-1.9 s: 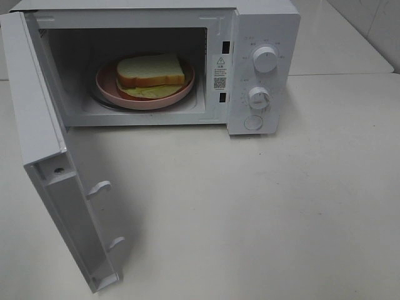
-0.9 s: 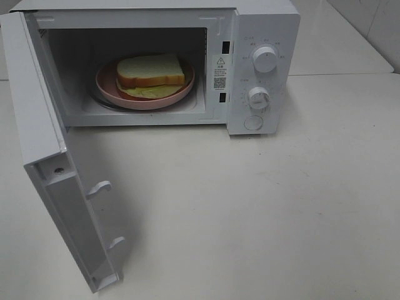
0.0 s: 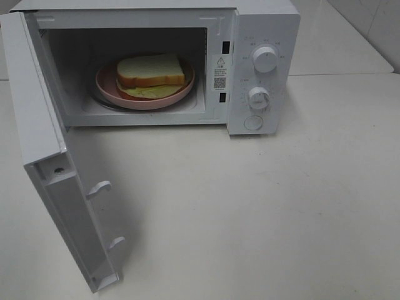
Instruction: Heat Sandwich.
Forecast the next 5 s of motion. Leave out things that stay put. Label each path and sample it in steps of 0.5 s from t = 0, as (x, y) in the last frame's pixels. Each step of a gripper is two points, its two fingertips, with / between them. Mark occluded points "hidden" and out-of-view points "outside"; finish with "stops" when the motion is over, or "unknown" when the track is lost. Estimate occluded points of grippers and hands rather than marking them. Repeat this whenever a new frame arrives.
white microwave door: (57, 148) (57, 148) (57, 148) (57, 148) (57, 148) (57, 148) (57, 148) (57, 148) (83, 128) (115, 104) (122, 91)
left gripper: outside outside outside outside outside outside outside outside outside (61, 72)/(63, 77) (97, 62)/(101, 67)

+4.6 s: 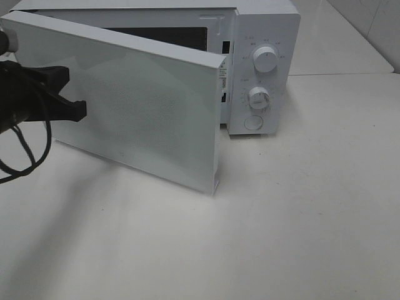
white microwave door: (119, 100) (122, 89) (126, 77) (126, 75) stops
left gripper: (65, 70)/(68, 76) (106, 60)/(109, 65) (146, 50)/(149, 54) (177, 52)/(181, 56) (199, 55)/(202, 58) (179, 57)/(183, 60) (154, 84)/(158, 88) (148, 142)/(150, 147) (114, 174)/(114, 181) outside outside

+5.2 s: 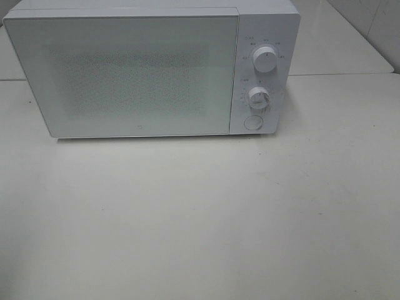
right gripper: outside outside outside outside outside outside outside outside outside (383, 86)/(385, 76) (347, 88)/(349, 80)

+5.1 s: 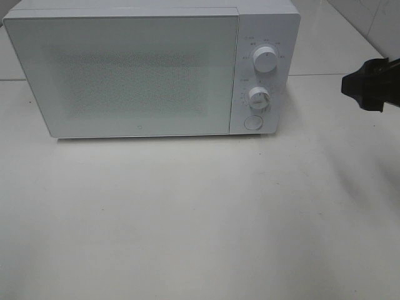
right gripper: (342, 89)/(344, 80) (339, 94)/(343, 85) (297, 113)/(301, 106) (272, 129)/(277, 124) (261, 127)/(265, 122) (250, 125)/(254, 122) (240, 128)/(248, 127) (238, 114)/(260, 114) (235, 99)/(273, 100) (240, 96)/(271, 98) (246, 95)/(269, 97)

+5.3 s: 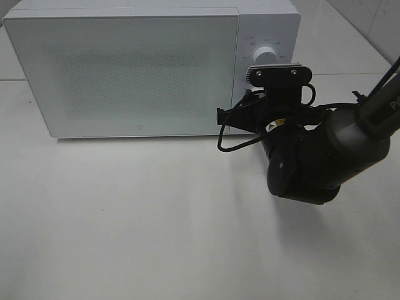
right gripper: (249, 95)/(267, 97) (251, 92)/(267, 100) (255, 89)/(264, 104) (259, 89)/(259, 107) (261, 89)/(258, 107) (262, 89)/(257, 107) (262, 84)/(254, 119) (262, 84)/(256, 128) (239, 108)/(240, 129) (225, 143)/(230, 147) (224, 195)/(226, 189)

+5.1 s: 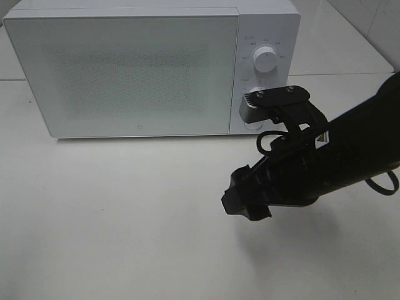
right gripper: (224, 205)/(226, 197) (266, 234)/(264, 225) outside outside outside outside outside outside outside (356, 62)/(359, 51) (334, 69)/(337, 60)

